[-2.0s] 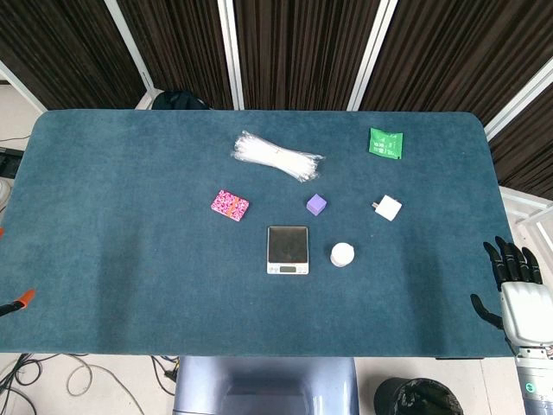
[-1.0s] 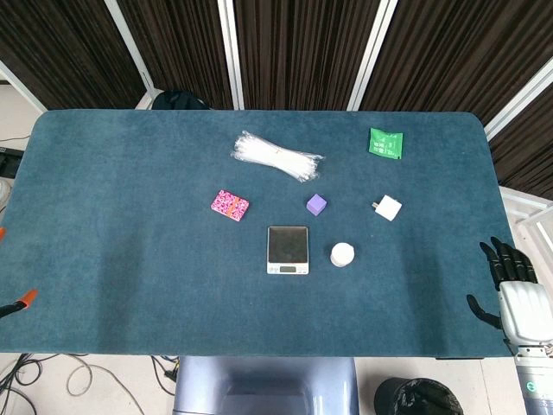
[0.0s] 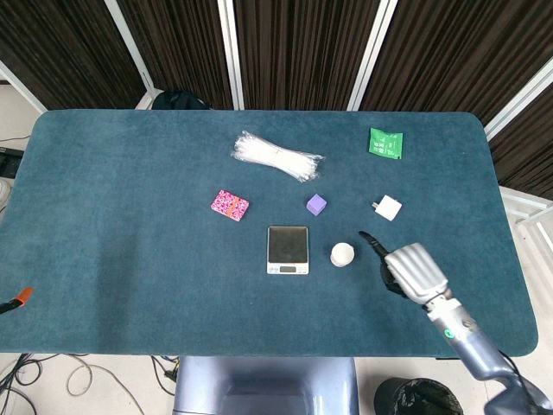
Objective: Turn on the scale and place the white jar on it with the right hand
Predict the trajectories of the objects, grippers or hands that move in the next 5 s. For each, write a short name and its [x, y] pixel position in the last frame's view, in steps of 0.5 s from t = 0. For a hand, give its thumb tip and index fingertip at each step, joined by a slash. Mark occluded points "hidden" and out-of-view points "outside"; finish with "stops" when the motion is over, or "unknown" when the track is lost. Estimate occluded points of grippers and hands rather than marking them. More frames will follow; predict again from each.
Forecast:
right robot hand: [386, 278]/[360, 233] [341, 284]/[313, 250] [326, 295]/[297, 263] [312, 299]/[283, 267] [303, 299]/[274, 268] [300, 299]/[271, 268] stops

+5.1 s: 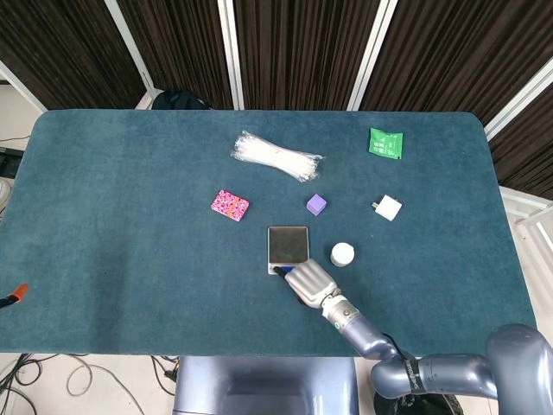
white jar: [342, 254] [342, 254] hidden [342, 254] [342, 254] [342, 255] [340, 255] [325, 250] [298, 244] [286, 244] [289, 243]
right robot hand: [299, 294]/[275, 268] [298, 274]/[279, 244] [318, 262]/[301, 221] [343, 267]/[328, 224] [349, 271]/[334, 230] [346, 271]/[333, 238] [342, 268]/[332, 242] [328, 263]/[317, 237] [303, 257]/[290, 230] [290, 256]/[277, 231] [292, 255]/[280, 229]

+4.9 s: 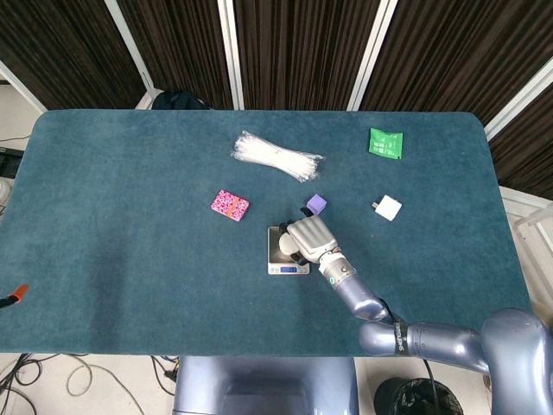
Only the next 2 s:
right robot hand: [293, 255]/[281, 229] [293, 255]/[279, 224] [296, 254]/[278, 212] [353, 244]/[342, 195] [436, 279]/[439, 227]

